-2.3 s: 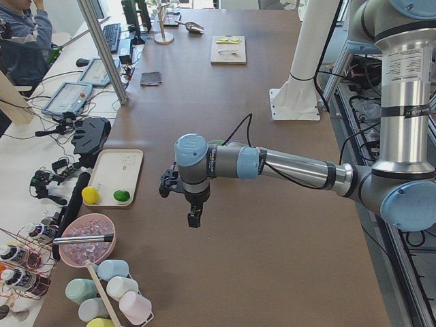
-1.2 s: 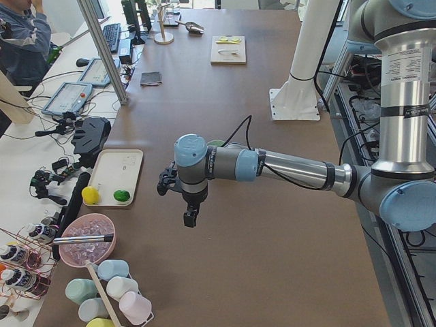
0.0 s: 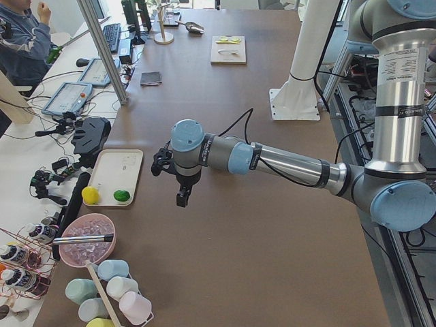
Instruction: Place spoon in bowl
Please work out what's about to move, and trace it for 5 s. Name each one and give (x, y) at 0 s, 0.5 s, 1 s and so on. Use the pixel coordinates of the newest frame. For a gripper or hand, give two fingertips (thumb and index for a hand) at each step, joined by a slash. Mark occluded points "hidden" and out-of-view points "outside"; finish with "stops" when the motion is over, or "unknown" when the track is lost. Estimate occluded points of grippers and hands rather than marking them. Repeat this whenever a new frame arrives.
light green bowl: hidden hidden hidden (218, 153) (218, 153) (216, 143) (212, 129) (211, 115) (218, 102) (222, 95) (225, 93)
robot's left gripper: (185, 204)/(193, 182) (184, 198)/(192, 177) (192, 177)/(197, 160) (200, 163)/(205, 148) (206, 163)/(210, 149) (210, 164)/(212, 155) (210, 154)/(210, 153) (211, 123)/(211, 122) (219, 109)/(219, 108) (224, 104)/(224, 103) (228, 100)/(228, 99)
robot's right gripper: (218, 9)/(218, 3) (219, 10)/(219, 6) (219, 10)/(217, 6) (220, 17)/(217, 12) (221, 23)/(218, 18) (221, 26)/(218, 22) (220, 29)/(218, 24) (220, 37)/(218, 32) (222, 42)/(222, 37) (224, 45)/(224, 40) (224, 47)/(225, 42)

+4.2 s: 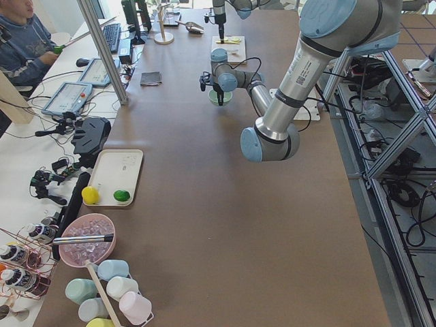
light green bowl: (220, 97) (223, 94) (226, 92) stops
robot's left gripper: (221, 106)/(221, 105) (225, 102)/(225, 101) (228, 99)/(228, 99) (228, 98)/(228, 98) (227, 99)/(227, 94) (222, 107)/(223, 95) (216, 125)/(220, 112) (210, 137)/(215, 124) (209, 138)/(214, 125) (207, 138)/(211, 125) (196, 146)/(202, 131)
robot's right gripper: (223, 43)/(223, 38) (224, 46)/(225, 41) (223, 49)/(224, 44) (224, 51)/(225, 47) (225, 51)/(225, 50) (222, 52)/(222, 51) (215, 63)/(215, 62) (213, 74)/(214, 73) (217, 82)/(217, 81) (212, 83)/(214, 79) (203, 56)/(204, 50)

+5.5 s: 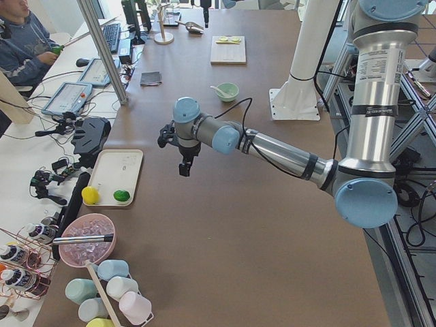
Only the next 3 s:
human hand on the left: (53, 53)/(58, 55) (53, 53)/(58, 55) (53, 53)/(58, 55) (53, 53)/(58, 55) (53, 53)/(58, 55) (42, 35)/(46, 34) (30, 16)/(34, 13)
robot's left gripper: (188, 184)/(196, 165) (197, 226)/(201, 203) (197, 237)/(205, 214) (192, 232)/(198, 208) (190, 224)/(196, 201) stops
robot's right gripper: (209, 24)/(208, 18) (216, 11)/(214, 6) (216, 9)/(215, 3) (211, 6)/outside stops

